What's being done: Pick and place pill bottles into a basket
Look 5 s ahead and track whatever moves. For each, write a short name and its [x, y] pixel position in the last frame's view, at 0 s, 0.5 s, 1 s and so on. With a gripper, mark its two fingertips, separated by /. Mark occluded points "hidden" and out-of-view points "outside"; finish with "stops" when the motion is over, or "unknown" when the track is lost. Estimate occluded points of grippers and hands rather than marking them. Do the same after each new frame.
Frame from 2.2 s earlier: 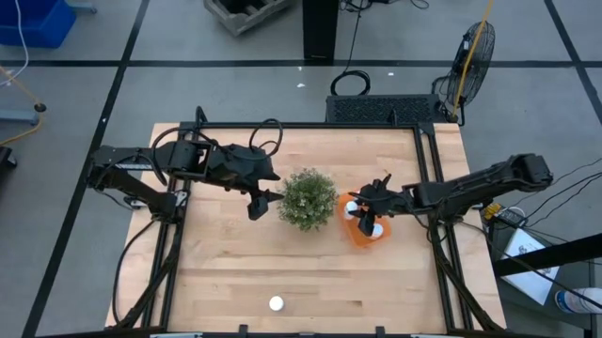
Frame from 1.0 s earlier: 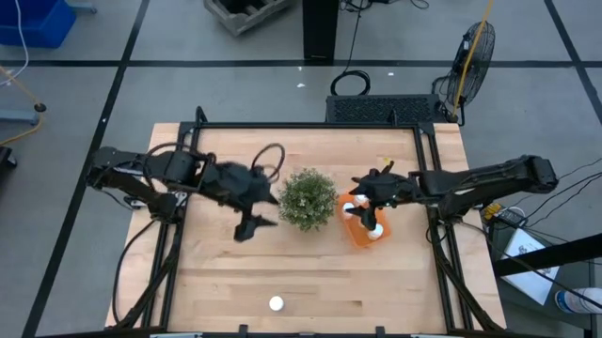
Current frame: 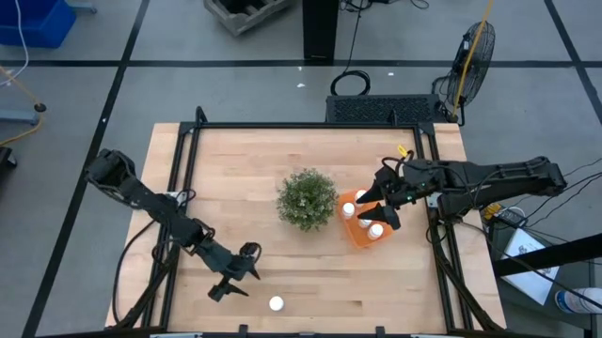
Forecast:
white pill bottle: [277, 303] [277, 304] [278, 305] [279, 306] [279, 306] [284, 302] [292, 284] [296, 253] [302, 216] [303, 201] [303, 204]
robot's left gripper: [260, 280]/[249, 296] [265, 273]/[254, 288] [270, 290]/[258, 304] [279, 300]/[267, 314] [287, 301]/[275, 316] [287, 300]/[278, 312] [293, 285]/[288, 294] [298, 251]/[296, 261] [303, 207]/[304, 218] [300, 200]/[302, 210] [301, 203]/[302, 212]
robot's right gripper: [357, 216]/[356, 203] [351, 215]/[351, 202] [350, 214]/[349, 201] [350, 214]/[349, 201] [350, 215]/[350, 202] [350, 214]/[350, 202] [348, 216]/[345, 205] [334, 224]/[327, 207] [324, 215]/[320, 194] [313, 206]/[312, 186] [305, 211]/[305, 192]

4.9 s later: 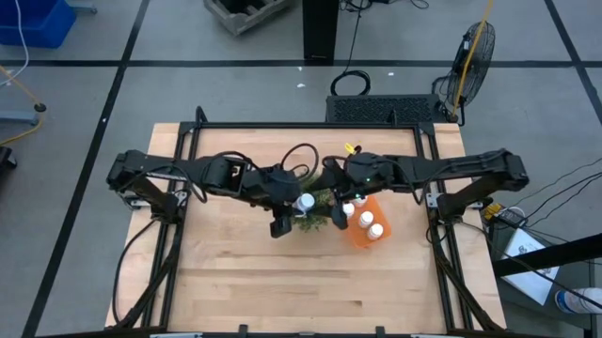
white pill bottle: [303, 204] [304, 205] [342, 194] [353, 212] [361, 226] [363, 231] stops
robot's left gripper: [300, 202]/[302, 212] [301, 202]/[302, 212] [301, 196]/[303, 213] [300, 192]/[303, 208] [297, 192]/[300, 209] [297, 192]/[300, 209] [297, 192]/[300, 209] [297, 193]/[300, 210] [297, 194]/[300, 211] [283, 193]/[280, 214] [247, 218]/[242, 240]
robot's right gripper: [306, 211]/[305, 192] [303, 206]/[303, 197] [341, 196]/[342, 187] [352, 219]/[354, 210] [356, 228]/[358, 219] [359, 234]/[361, 226] [359, 235]/[361, 228] [358, 239]/[362, 224] [349, 233]/[348, 219] [385, 205]/[377, 187] [392, 230]/[384, 211]

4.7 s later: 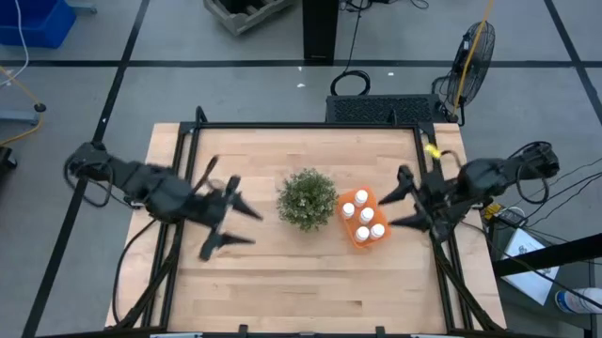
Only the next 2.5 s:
robot's left gripper: [265, 219]/[258, 242] [246, 204]/[243, 224] [253, 187]/[255, 205] [257, 187]/[258, 204] [259, 201]/[256, 217] [250, 202]/[246, 218]
robot's right gripper: [388, 223]/[378, 205] [394, 227]/[386, 210] [390, 233]/[383, 218] [389, 238]/[381, 224] stops

